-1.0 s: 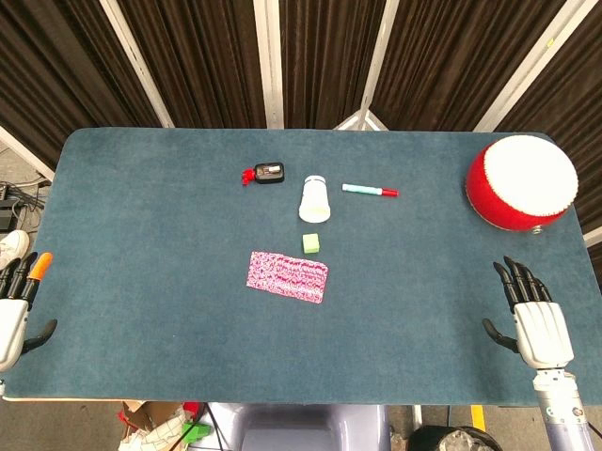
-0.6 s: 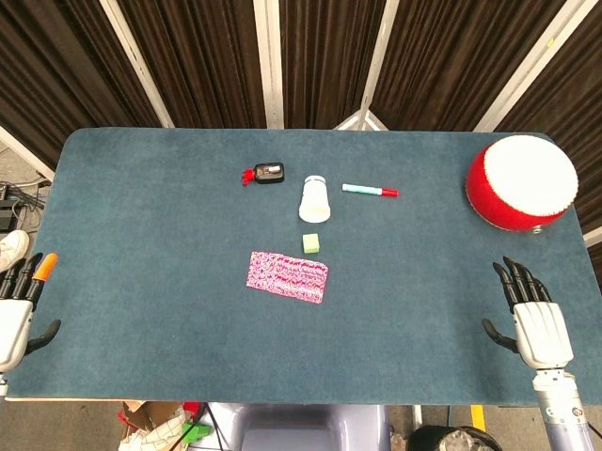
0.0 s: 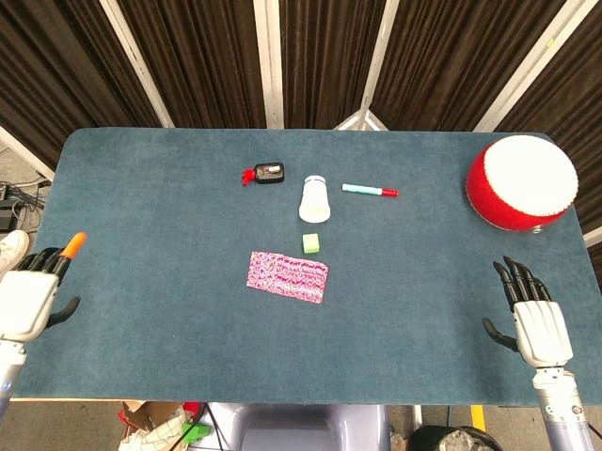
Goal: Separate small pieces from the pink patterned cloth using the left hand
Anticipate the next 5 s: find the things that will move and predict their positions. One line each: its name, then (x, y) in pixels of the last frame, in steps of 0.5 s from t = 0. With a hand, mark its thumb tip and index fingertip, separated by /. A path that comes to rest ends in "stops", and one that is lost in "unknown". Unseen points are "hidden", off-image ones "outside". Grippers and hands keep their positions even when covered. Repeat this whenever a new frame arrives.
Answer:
pink patterned card: (261, 270) (261, 270) (261, 270) (261, 270) (260, 269) (260, 269) (247, 266) (212, 263) (175, 265) hidden (175, 265)
left robot hand: (77, 299)/(83, 234) (134, 254)/(154, 213) (178, 256)/(198, 228) (216, 279)/(238, 250) (231, 292)/(254, 262) (234, 295)/(257, 267) (224, 293)/(245, 266) (190, 289)/(209, 261) (161, 285)/(179, 256) (202, 277)/(225, 247) (245, 297)/(268, 270)

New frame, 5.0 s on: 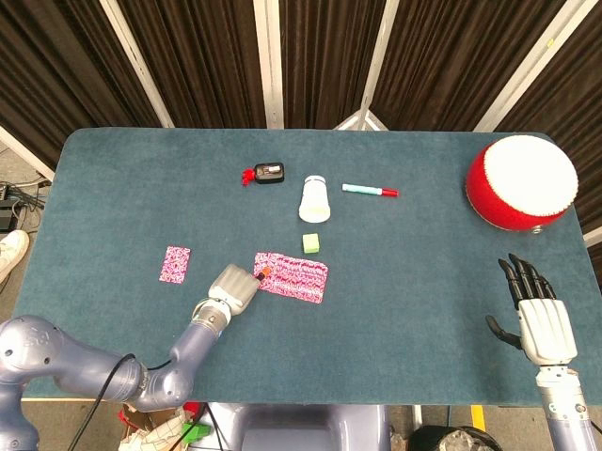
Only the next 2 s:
pink patterned card: (265, 271) (259, 258) (236, 237) (224, 216) (224, 213)
left robot hand: (245, 297)/(268, 270) (243, 288)/(261, 259) (223, 266)/(238, 238) (215, 243)/(228, 216) (221, 234)/(234, 206)

